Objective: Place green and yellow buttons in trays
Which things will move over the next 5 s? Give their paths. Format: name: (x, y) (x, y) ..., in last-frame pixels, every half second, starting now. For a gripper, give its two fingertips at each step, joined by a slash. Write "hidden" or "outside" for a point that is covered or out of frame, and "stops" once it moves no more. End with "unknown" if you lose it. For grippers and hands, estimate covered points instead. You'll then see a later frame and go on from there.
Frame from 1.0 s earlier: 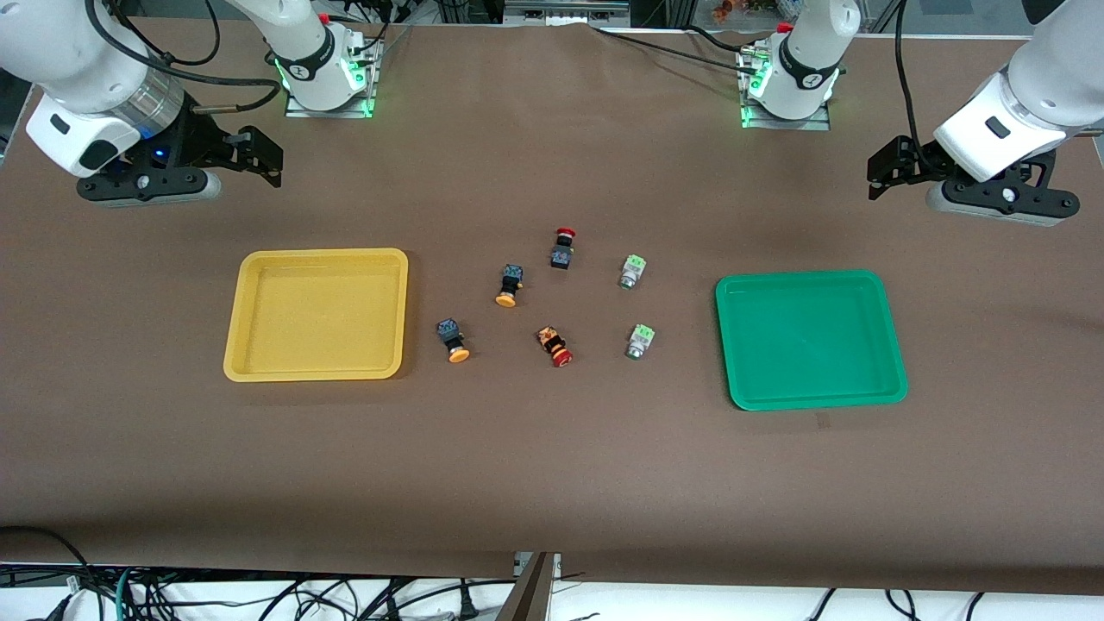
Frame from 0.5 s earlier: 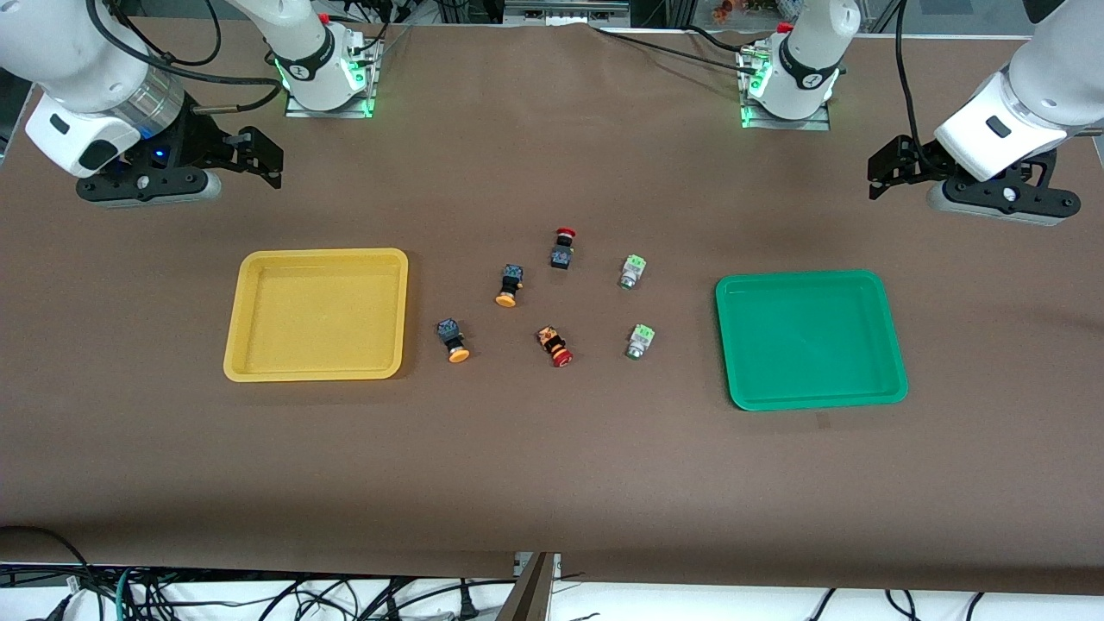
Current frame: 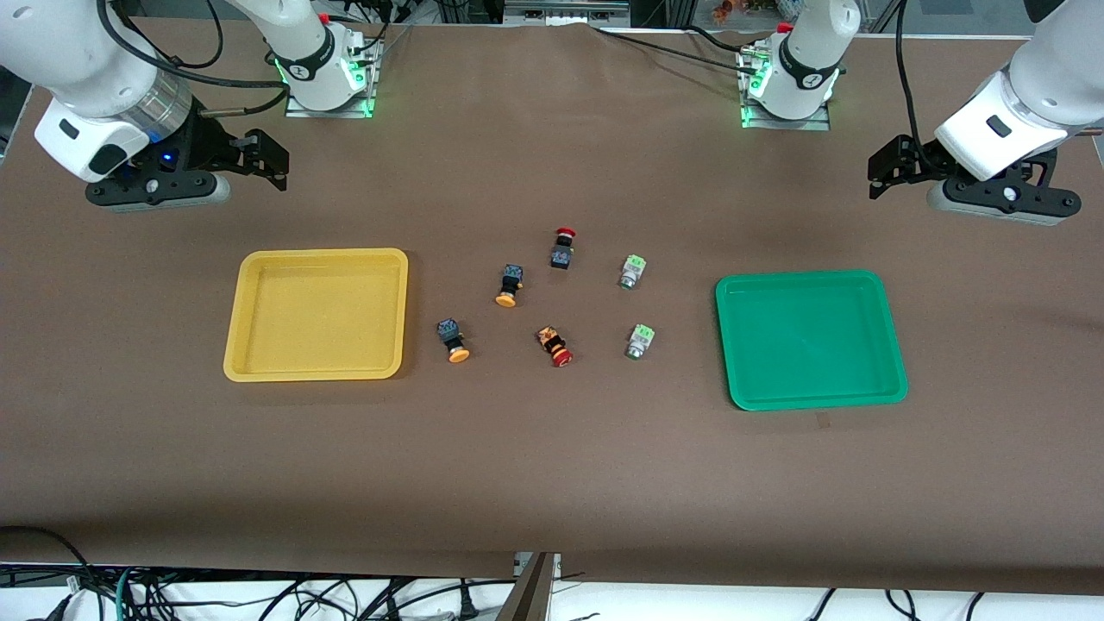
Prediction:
robot's left gripper: (873, 193)/(943, 203) (873, 193)/(943, 203) (873, 193)/(943, 203) (872, 192)/(941, 203) (869, 192)/(939, 203) (862, 190)/(931, 202) (811, 230)/(874, 247) (698, 293)/(751, 311) (628, 317)/(675, 331) (610, 328)/(653, 343) (624, 335)/(645, 343)
robot's right gripper: (215, 191)/(281, 185) (218, 192)/(284, 185) (226, 194)/(292, 187) (227, 194)/(293, 187) (227, 194)/(293, 187) (227, 194)/(293, 187) (228, 195)/(293, 187) (239, 210)/(304, 202) (260, 233)/(322, 224) (370, 307)/(421, 294) (428, 338)/(471, 325)

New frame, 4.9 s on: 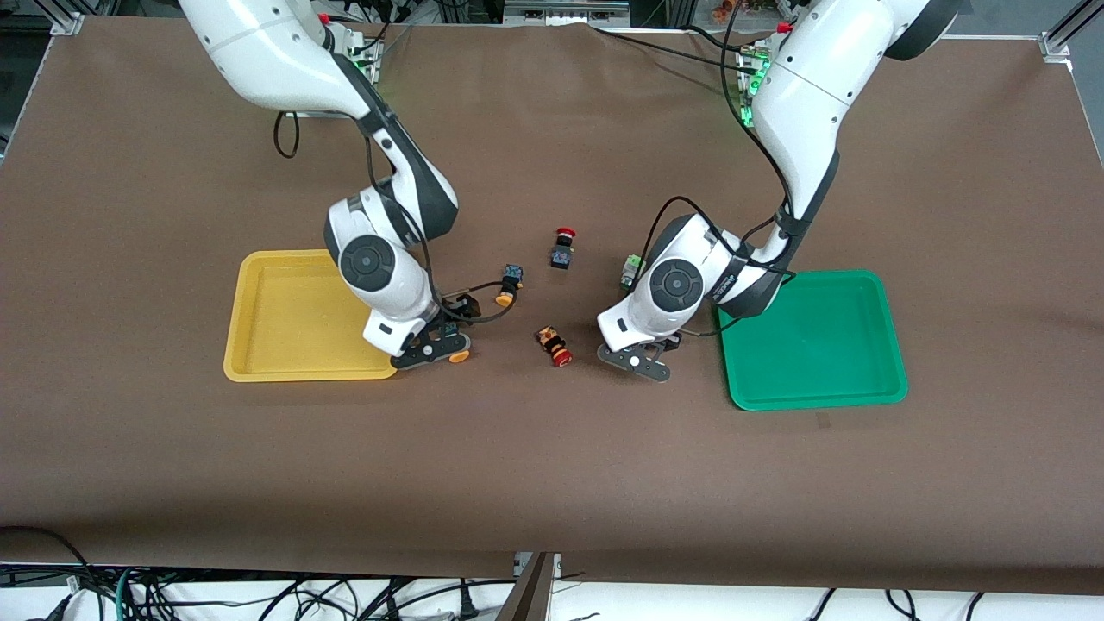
yellow button with black body: (452, 340) (452, 336) hidden hidden (316, 319) (316, 319) (316, 319) (316, 319) (316, 319) hidden hidden
yellow button with black body: (509, 285) (509, 285) (509, 285) (509, 285) (509, 285) (509, 285) (509, 285) (505, 285) (433, 301) (368, 310) (357, 310)
green and silver button: (633, 271) (633, 271) (633, 271) (633, 271) hidden hidden hidden hidden hidden (812, 348) (812, 348)
robot's left gripper: (619, 332)/(647, 343) (666, 334)/(686, 341) (767, 350)/(787, 358) (730, 326)/(775, 346) (619, 266)/(663, 279) (622, 266)/(655, 277) (642, 274)/(660, 280) (774, 303)/(794, 315) (817, 337)/(834, 349) (830, 322)/(879, 347) (897, 255)/(971, 266)
robot's right gripper: (424, 335)/(468, 321) (430, 341)/(471, 329) (430, 339)/(448, 334) (321, 335)/(341, 329) (296, 314)/(332, 306) (386, 288)/(429, 292) (481, 274)/(519, 286) (496, 283)/(517, 291) (449, 296)/(470, 300) (347, 307)/(372, 306) (332, 303)/(379, 300)

